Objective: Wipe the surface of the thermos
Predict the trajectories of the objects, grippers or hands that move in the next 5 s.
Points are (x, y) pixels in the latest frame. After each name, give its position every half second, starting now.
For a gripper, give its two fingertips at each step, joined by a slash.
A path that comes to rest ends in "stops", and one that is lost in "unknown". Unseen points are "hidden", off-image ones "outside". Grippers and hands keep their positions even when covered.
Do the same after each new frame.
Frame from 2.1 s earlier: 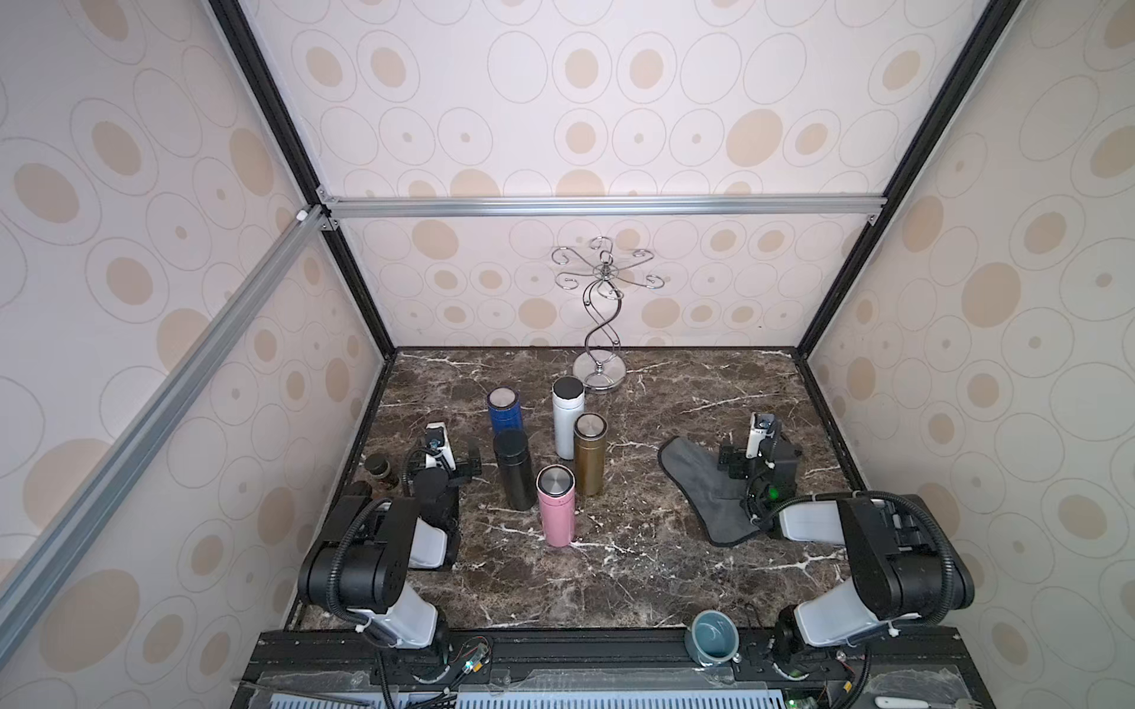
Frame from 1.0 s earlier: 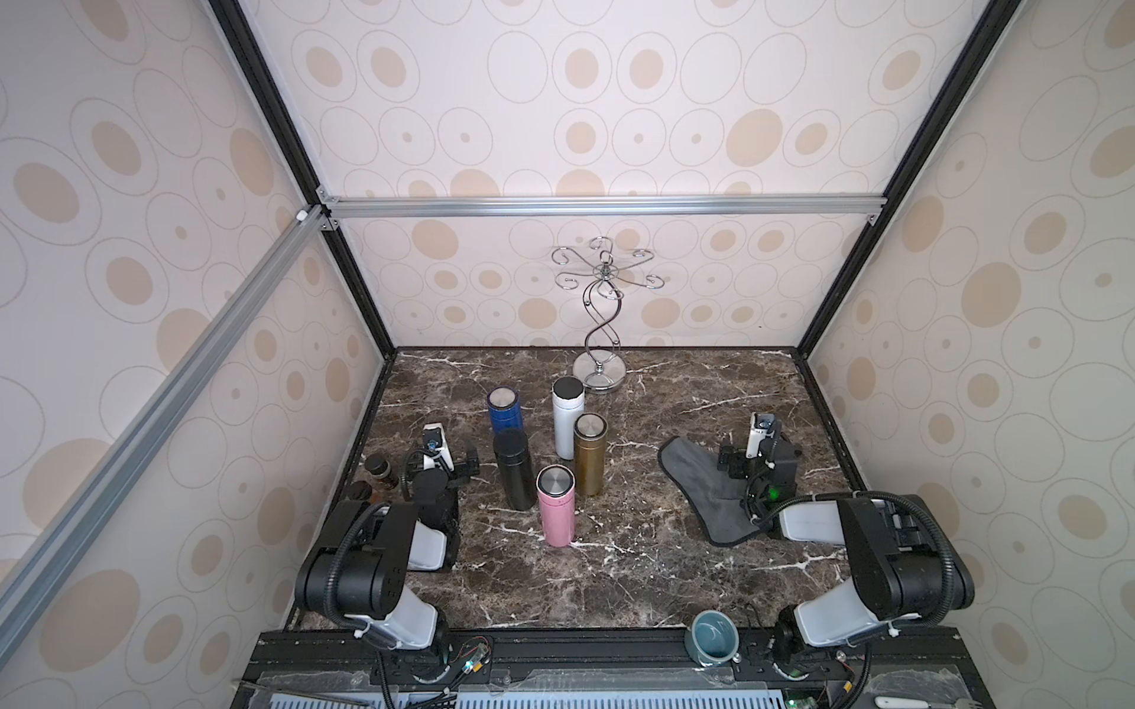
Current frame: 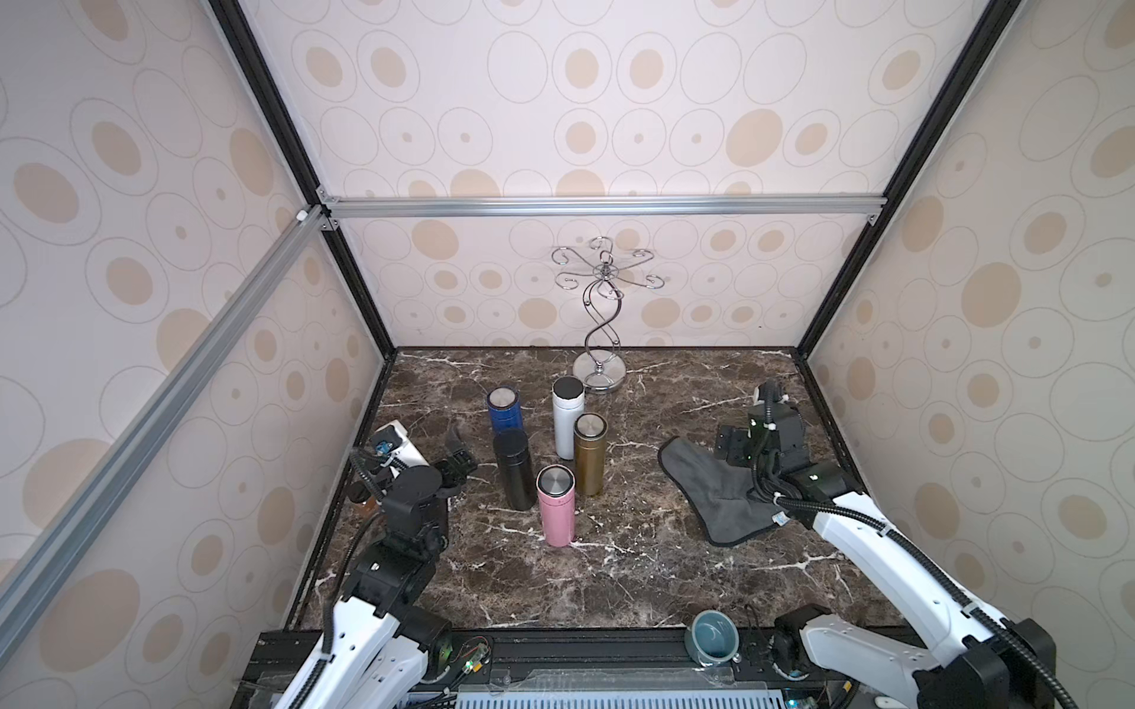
left gripper: (411, 440)/(454, 427) (454, 457)/(481, 443) (478, 469)/(501, 459) (492, 474)/(517, 469) (505, 486)/(539, 484) (517, 498)/(561, 500) (519, 504)/(571, 507) (525, 507)/(578, 508) (526, 505)/(580, 506) (530, 498)/(584, 500) (533, 496)/(584, 497)

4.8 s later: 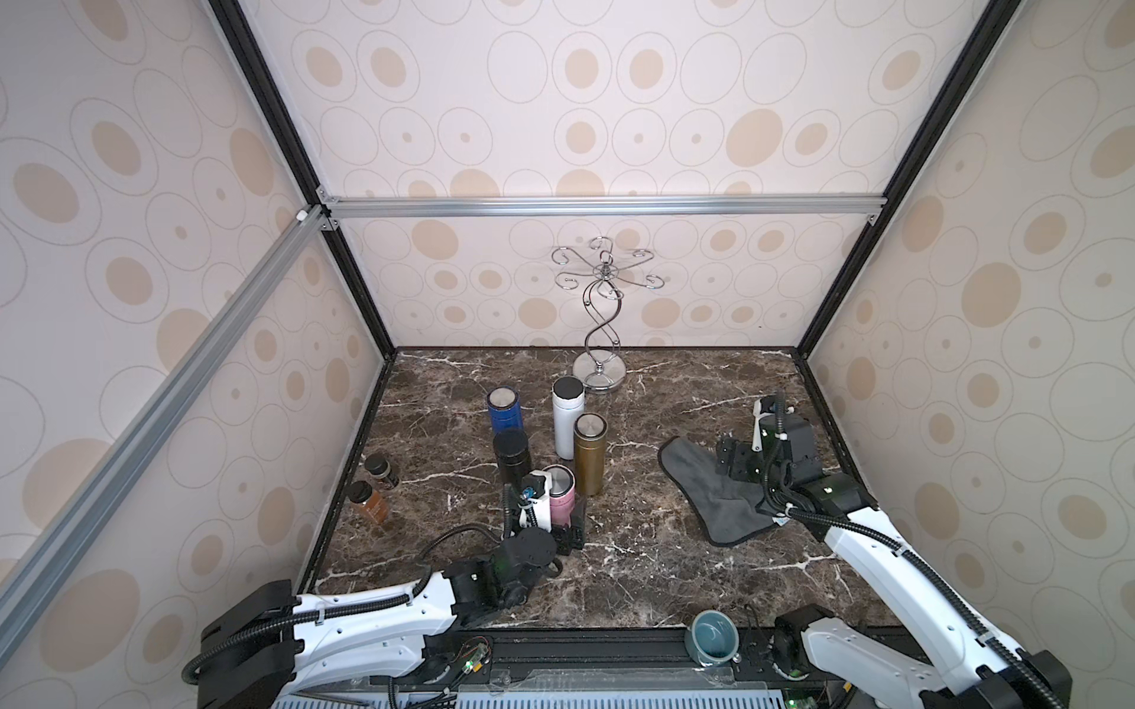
grey and yellow cloth: (718, 493) (718, 493) (718, 493) (718, 493) (715, 487) (707, 487) (676, 494) (630, 505) (587, 521) (580, 532) (581, 540)
right gripper: (718, 447)/(764, 450) (716, 452)/(763, 456) (711, 463)/(757, 463) (708, 479)/(750, 471) (704, 479)/(728, 474) (699, 485)/(709, 479) (674, 491)/(678, 482) (633, 495)/(635, 486) (582, 514)/(584, 505) (576, 525)/(578, 516) (575, 535)/(578, 527)

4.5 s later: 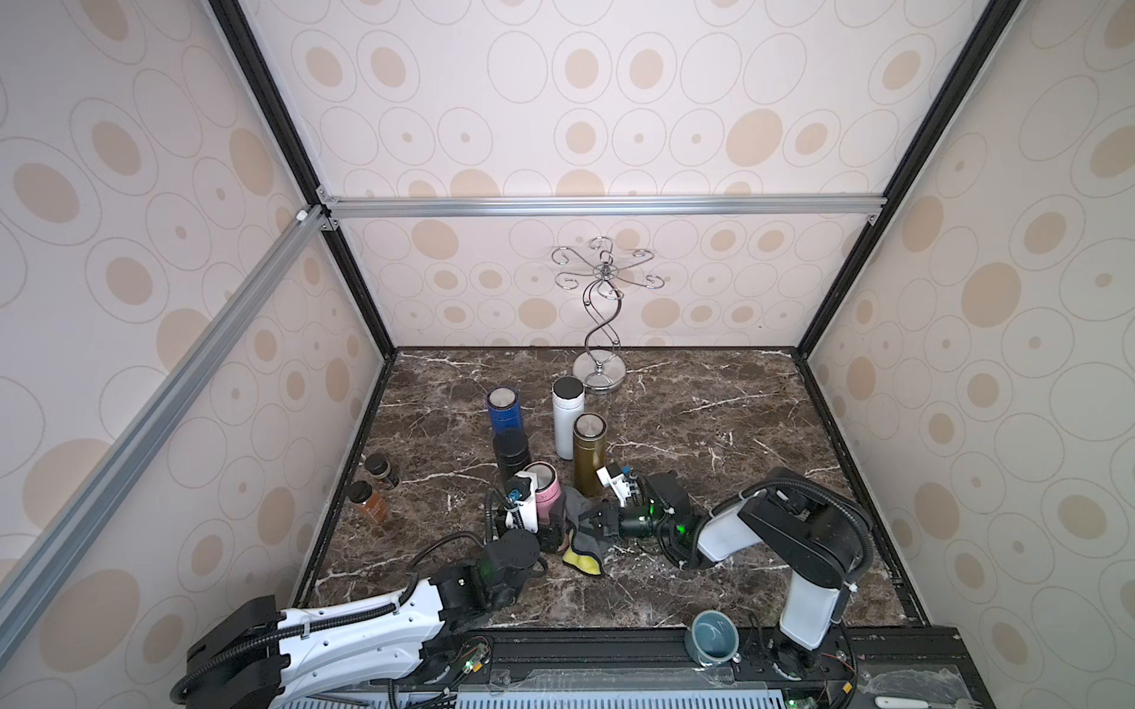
pink thermos: (546, 505) (549, 506) (553, 508) (557, 511) (564, 520) (571, 530) (573, 534) stops
grey and yellow cloth: (580, 532) (581, 540) (582, 548) (586, 553) (598, 543) (610, 534) (609, 532) (606, 523) (601, 509) stops
left gripper: (525, 500)/(564, 502) (528, 502)/(567, 504) (531, 504)/(570, 505) (535, 506)/(574, 509) (543, 513)/(582, 520) (551, 519)/(589, 530) (555, 522)/(592, 532) stops
right gripper: (576, 525)/(578, 516) (575, 535)/(578, 527) (574, 546)/(577, 537) (575, 552)/(579, 543) (587, 537)/(590, 529) (599, 523)/(601, 514) (596, 522)/(598, 513) (593, 515)/(594, 507) stops

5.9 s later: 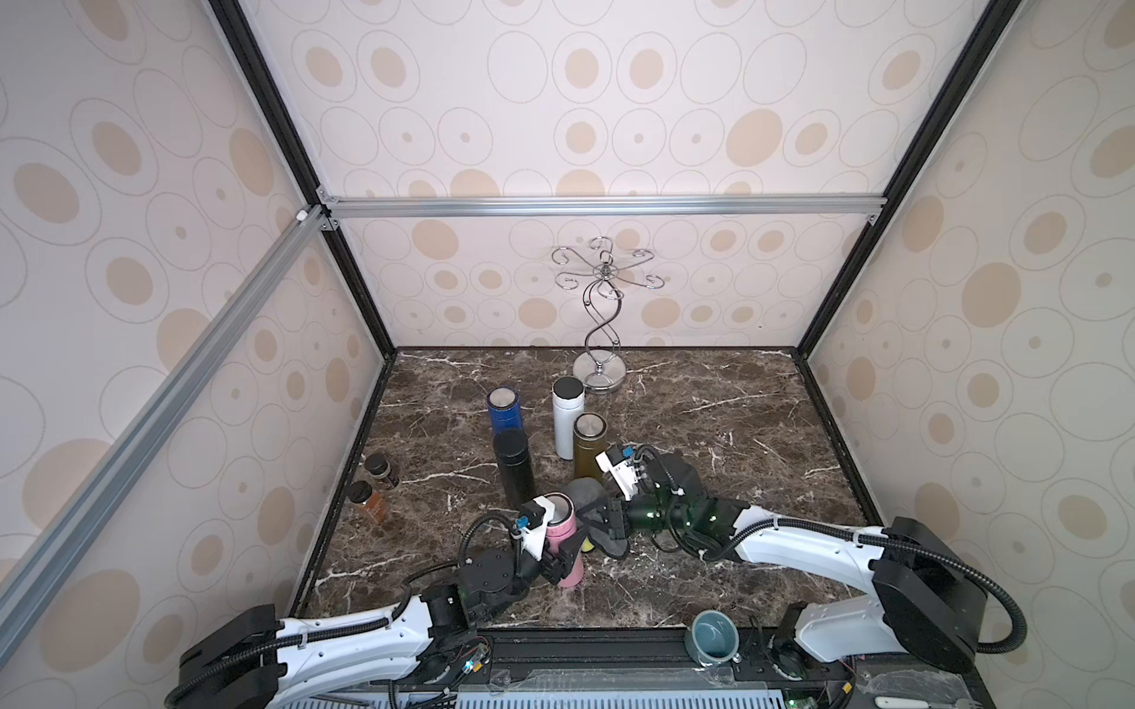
pink thermos: (562, 541) (565, 537) (569, 533) (565, 530) (561, 529) (559, 529) (561, 531) (566, 534) (566, 527) (567, 512) (564, 508)
grey and yellow cloth: (596, 518) (604, 527) (612, 537) (615, 540) (611, 538) (613, 538) (631, 522) (636, 486) (630, 481) (633, 495) (612, 523)
left gripper: (548, 525)/(585, 530) (550, 521)/(588, 528) (553, 518)/(590, 525) (549, 518)/(586, 522) (546, 517)/(582, 520) (544, 515)/(581, 519) (547, 516)/(585, 520) (550, 520)/(588, 525) (550, 513)/(590, 518) (550, 498)/(590, 503) (547, 494)/(587, 496)
right gripper: (584, 518)/(585, 509) (592, 525)/(593, 516) (600, 532)/(601, 523) (604, 534)/(606, 525) (599, 530)/(602, 522) (601, 531)/(605, 522) (625, 514)/(626, 505) (635, 477)/(637, 468) (630, 472)/(631, 463) (630, 486)/(632, 478) (604, 513)/(608, 506)

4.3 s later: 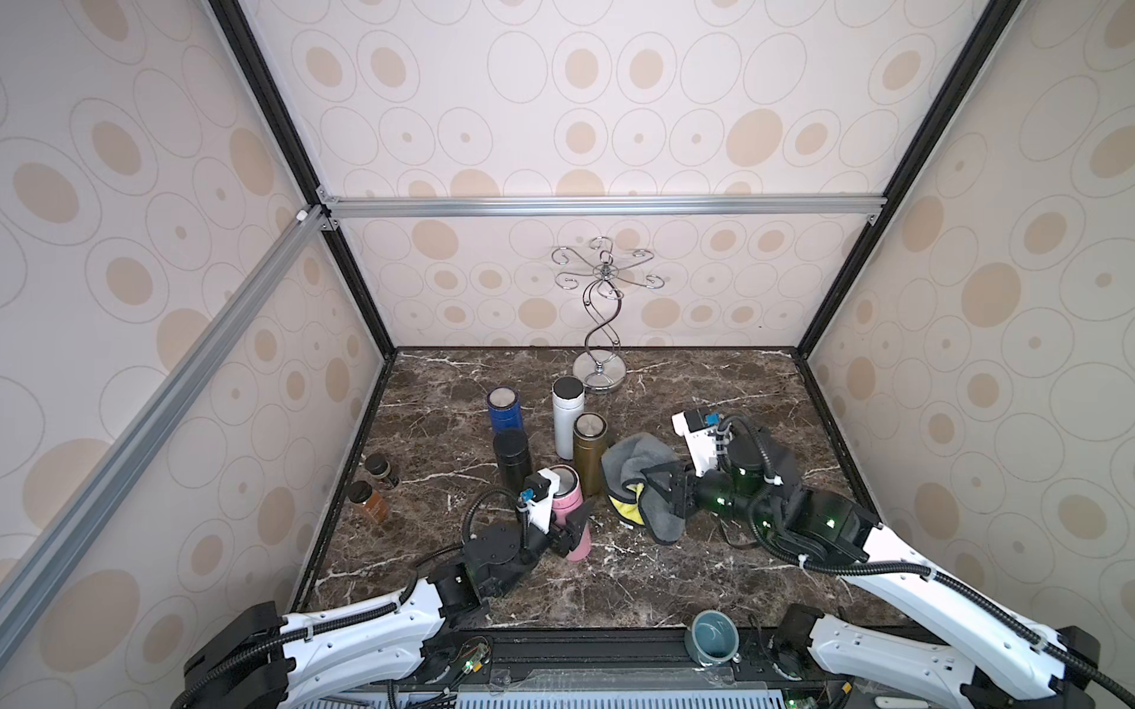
grey and yellow cloth: (642, 484) (621, 512) (599, 539) (578, 567) (574, 571) (565, 579) (582, 576) (619, 551) (629, 519) (621, 479) (596, 454)
right gripper: (640, 475)/(642, 466) (614, 502)/(618, 495) (588, 529)/(594, 523) (562, 557)/(569, 551) (559, 560)/(566, 555) (550, 570)/(557, 564) (567, 568)/(575, 563) (609, 546)/(614, 540) (625, 514)/(628, 506) (618, 472)/(621, 464) (594, 447)/(596, 438)

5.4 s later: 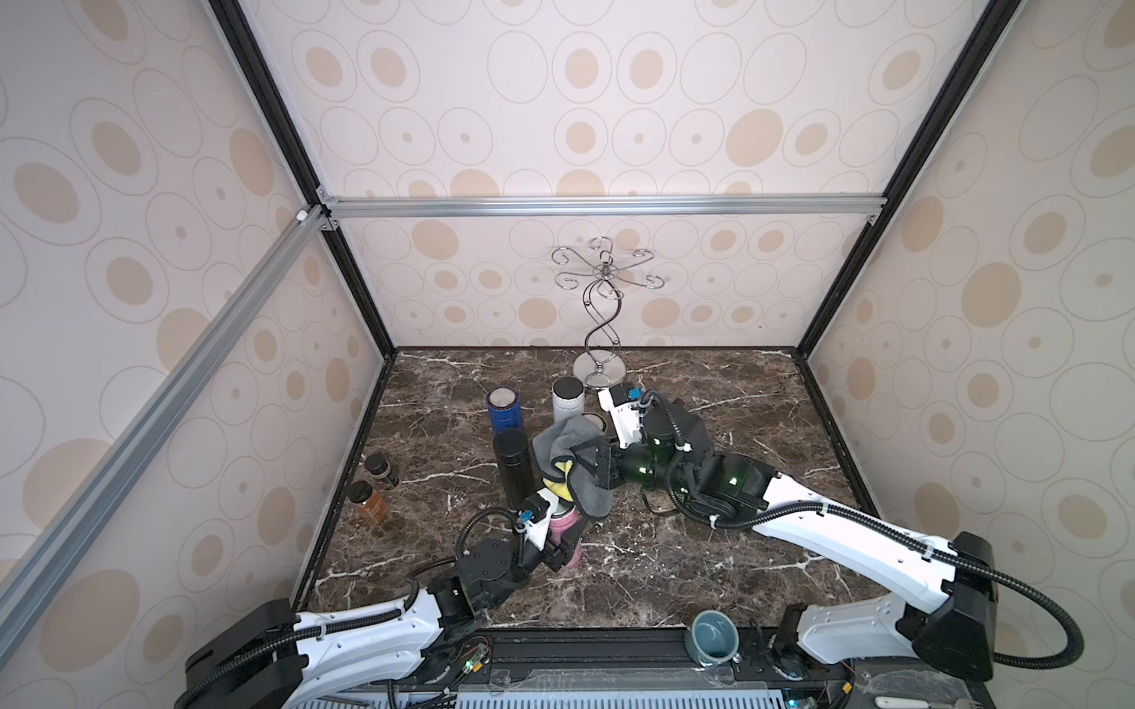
pink thermos: (562, 526) (559, 532) (559, 532) (559, 532) (559, 532) (559, 530) (559, 521) (560, 496) (567, 500) (558, 501) (548, 504)
grey and yellow cloth: (575, 463) (557, 482) (589, 505) (591, 501) (565, 478) (573, 496) (617, 528) (645, 526) (633, 526) (618, 517) (611, 510)
left gripper: (548, 514)/(585, 521) (543, 525)/(580, 534) (543, 525)/(580, 534) (543, 525)/(579, 532) (543, 525)/(580, 532) (543, 523)/(578, 532) (543, 516)/(580, 523) (550, 482)/(584, 482) (555, 484)/(592, 486) (544, 485)/(578, 483) (534, 490)/(565, 484)
right gripper: (571, 454)/(573, 445) (551, 477)/(553, 468) (584, 498)/(585, 489) (587, 494)/(589, 485) (560, 472)/(562, 463) (568, 488)/(569, 479) (612, 519)/(614, 510) (642, 514)/(645, 505) (630, 514)/(633, 505) (616, 507)/(620, 500) (609, 501)/(614, 494)

